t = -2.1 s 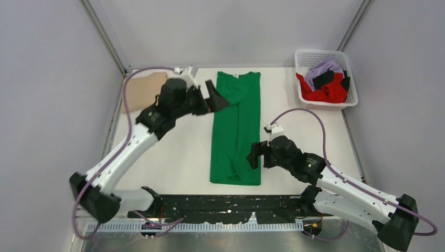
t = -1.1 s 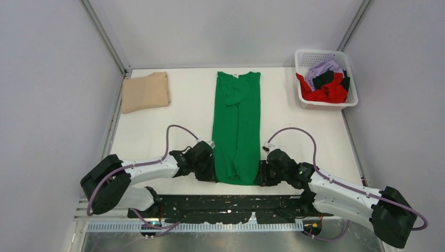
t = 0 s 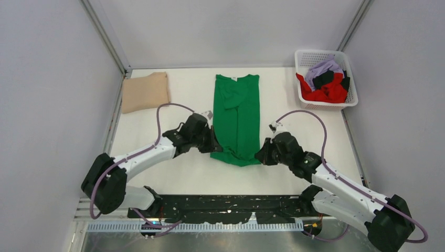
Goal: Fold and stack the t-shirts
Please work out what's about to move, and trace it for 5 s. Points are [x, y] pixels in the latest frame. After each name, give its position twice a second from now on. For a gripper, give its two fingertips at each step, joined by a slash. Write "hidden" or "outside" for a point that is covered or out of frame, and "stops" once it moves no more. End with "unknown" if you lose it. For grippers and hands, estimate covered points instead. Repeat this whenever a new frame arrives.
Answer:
green t-shirt: [236, 120] [236, 114] [236, 111] [236, 111] [236, 111] [237, 111] [235, 116] [230, 132] [229, 132] [230, 128] [231, 124]
robot's left gripper: [221, 149]/[221, 149] [221, 118]/[222, 117] [219, 111]/[220, 111] [212, 116]/[228, 111] [202, 147]/[216, 142] [212, 142]/[217, 139] [214, 144]/[214, 144] [204, 158]/[205, 158] [197, 140]/[198, 140] [203, 117]/[203, 117] [208, 105]/[209, 105]
robot's right gripper: [256, 157]/[258, 157] [256, 123]/[257, 123] [257, 112]/[258, 113] [251, 109]/[267, 113] [251, 140]/[268, 142] [252, 145]/[262, 146] [253, 147]/[254, 147] [255, 153]/[256, 153] [250, 138]/[251, 137] [255, 119]/[256, 119] [254, 109]/[255, 109]

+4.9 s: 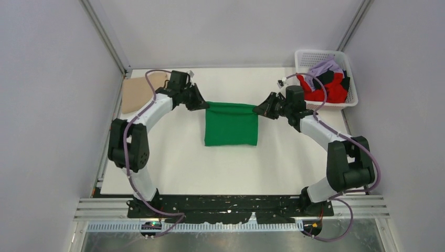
green t-shirt: [232, 125] [231, 121] [231, 121] [231, 123] [230, 133] [229, 141] [229, 143] [219, 131] [191, 105] [166, 89] [159, 83]
robot's left gripper: [207, 107]/[208, 107] [207, 105]/[212, 102] [208, 113]/[223, 106] [216, 131]/[229, 124] [206, 152]/[220, 146] [195, 143]/[212, 139] [208, 143]/[219, 141] [210, 130]/[211, 130] [176, 90]/[177, 90] [151, 71]/[152, 71] [148, 68]/[149, 68]
robot's right gripper: [255, 111]/[255, 111] [252, 103]/[257, 106] [244, 111]/[257, 115] [240, 131]/[251, 137] [237, 154]/[249, 156] [252, 144]/[268, 144] [264, 144]/[282, 144] [266, 140]/[284, 141] [269, 138]/[288, 139] stops

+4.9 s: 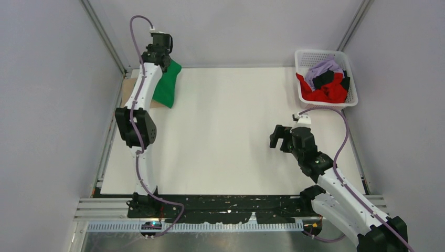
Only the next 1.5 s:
green t-shirt: [160, 83] [154, 86] [151, 89] [151, 89]
robot's left gripper: [151, 68]/[152, 68] [134, 76]/[135, 76] [120, 69]/[139, 66] [150, 89]/[170, 82]

